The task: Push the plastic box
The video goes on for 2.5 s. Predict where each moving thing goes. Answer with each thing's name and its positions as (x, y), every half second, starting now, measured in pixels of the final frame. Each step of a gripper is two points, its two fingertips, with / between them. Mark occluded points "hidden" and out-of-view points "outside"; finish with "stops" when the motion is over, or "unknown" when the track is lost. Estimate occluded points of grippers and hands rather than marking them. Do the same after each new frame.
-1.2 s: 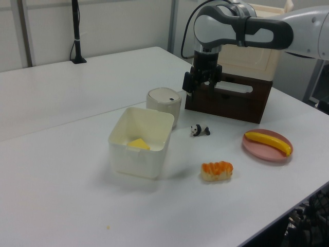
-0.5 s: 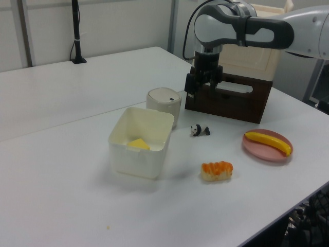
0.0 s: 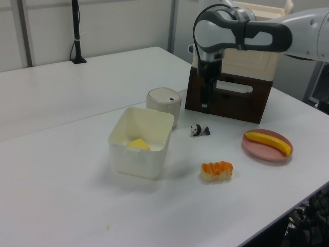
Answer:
white plastic box: (141, 142) (141, 142) (139, 141) (129, 140) (125, 139) (124, 139)
gripper: (211, 103)/(205, 113) (203, 117)/(203, 127) (178, 132)/(177, 144) (161, 126)/(159, 141) (159, 115)/(157, 131) (195, 92)/(184, 104)

